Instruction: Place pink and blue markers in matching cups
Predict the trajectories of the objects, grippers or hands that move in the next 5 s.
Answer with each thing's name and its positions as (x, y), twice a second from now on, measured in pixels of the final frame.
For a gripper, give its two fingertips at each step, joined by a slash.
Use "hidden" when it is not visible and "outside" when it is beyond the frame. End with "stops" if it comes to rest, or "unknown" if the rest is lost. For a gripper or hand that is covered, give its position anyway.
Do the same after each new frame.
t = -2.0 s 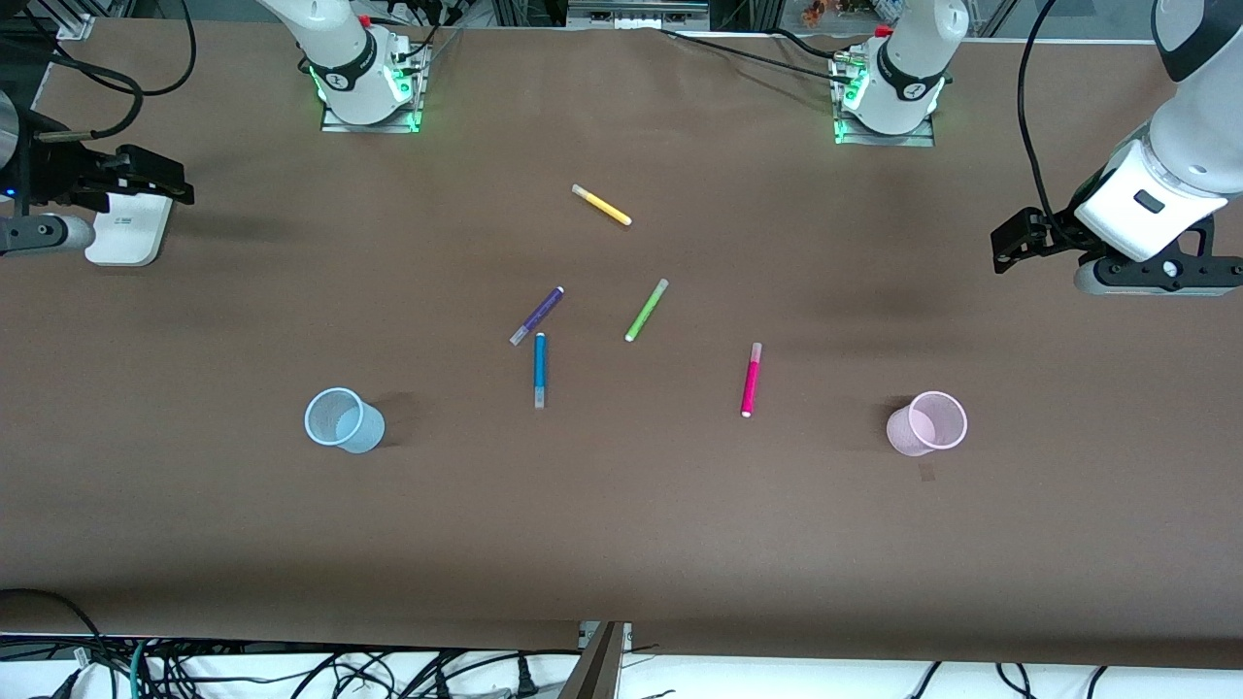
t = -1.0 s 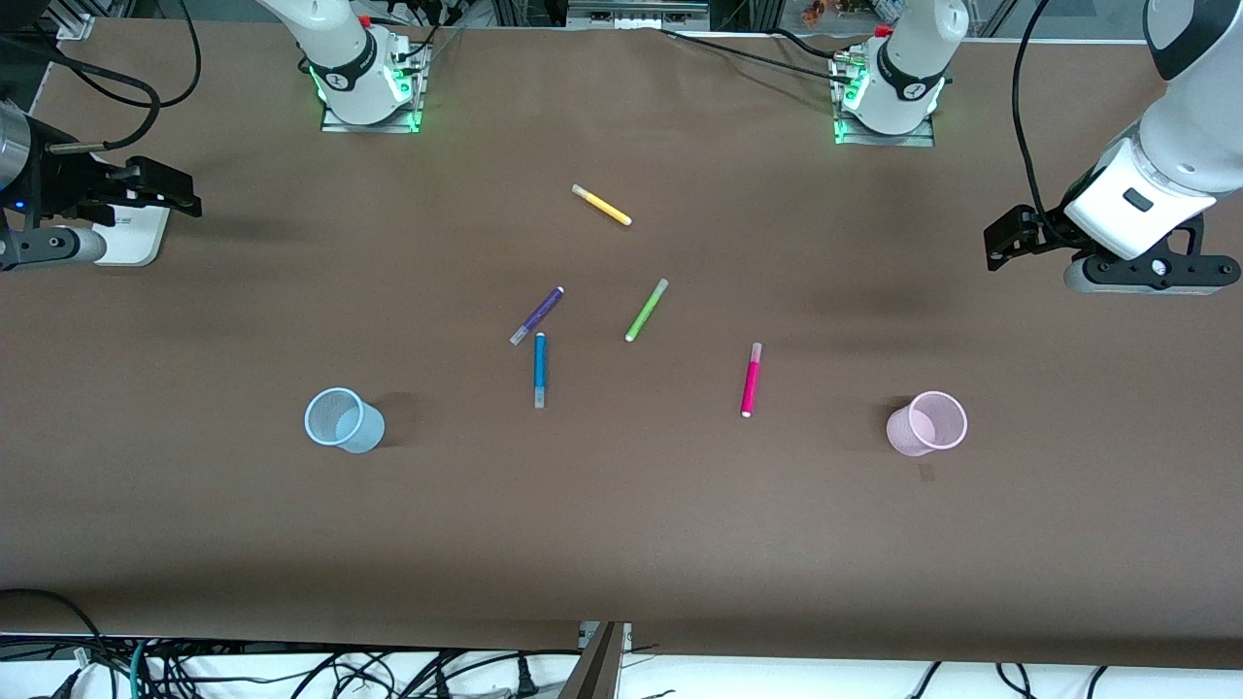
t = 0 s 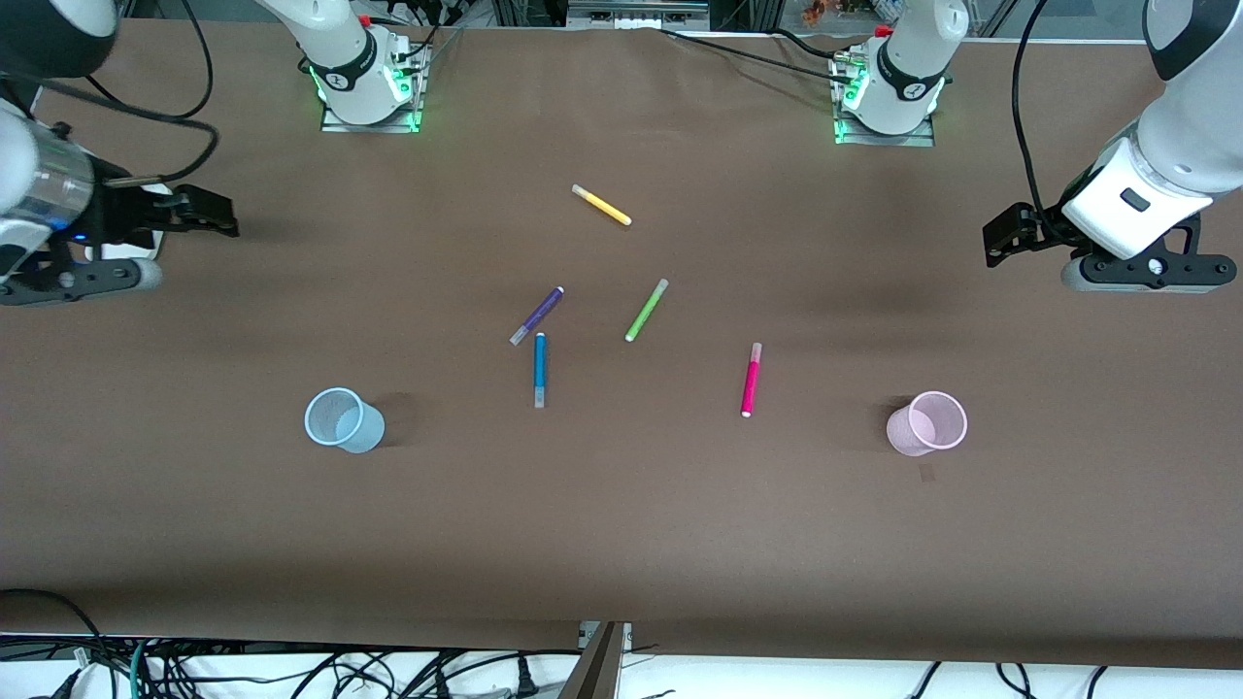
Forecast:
blue marker: (540, 369) (540, 369) (540, 369) (540, 369) (540, 369) (540, 369) (537, 369) (514, 368) (460, 367) (378, 374) (337, 378)
pink marker: (750, 379) (750, 379) (750, 379) (750, 379) (750, 379) (750, 379) (747, 379) (757, 378) (803, 375) (891, 397) (938, 416)
robot's left gripper: (990, 259)/(1068, 261) (955, 259)/(1031, 265) (874, 269)/(940, 283) (784, 314)/(839, 330) (731, 330)/(779, 347) (731, 336)/(777, 355) (737, 346)/(766, 359) (748, 355)/(756, 360) (811, 343)/(819, 350) (938, 355)/(946, 364) (1012, 397)/(1015, 408)
robot's right gripper: (154, 240)/(231, 229) (267, 285)/(338, 281) (364, 328)/(428, 327) (451, 331)/(507, 331) (487, 342)/(538, 343) (503, 359)/(552, 362) (515, 362)/(542, 364) (524, 369)/(534, 370) (465, 360)/(476, 361) (369, 363)/(379, 365) (315, 370)/(322, 374)

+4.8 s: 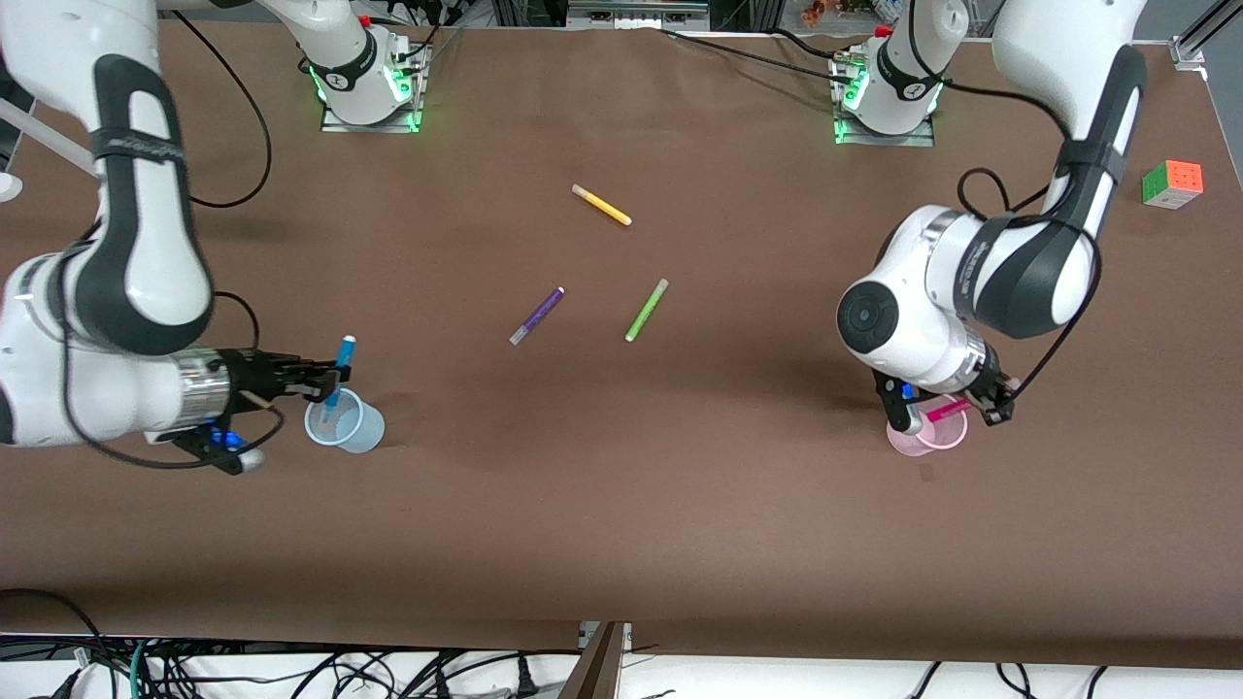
blue marker: (338, 379) (335, 376) (336, 379) (345, 399) (346, 411) stops
robot's left gripper: (1005, 384)/(1010, 394) (993, 400)/(997, 414) (989, 373)/(1008, 428) (979, 329)/(1031, 375) (973, 308)/(1043, 330) (1006, 270)/(1085, 277) stops
robot's right gripper: (336, 369)/(344, 373) (316, 366)/(321, 370) (343, 365)/(347, 371) (337, 370)/(342, 378) (322, 369)/(335, 390) (188, 336)/(228, 345) (91, 259)/(167, 259) (108, 257)/(187, 255) (117, 250)/(195, 248) (120, 232)/(197, 230) (101, 186)/(179, 185)

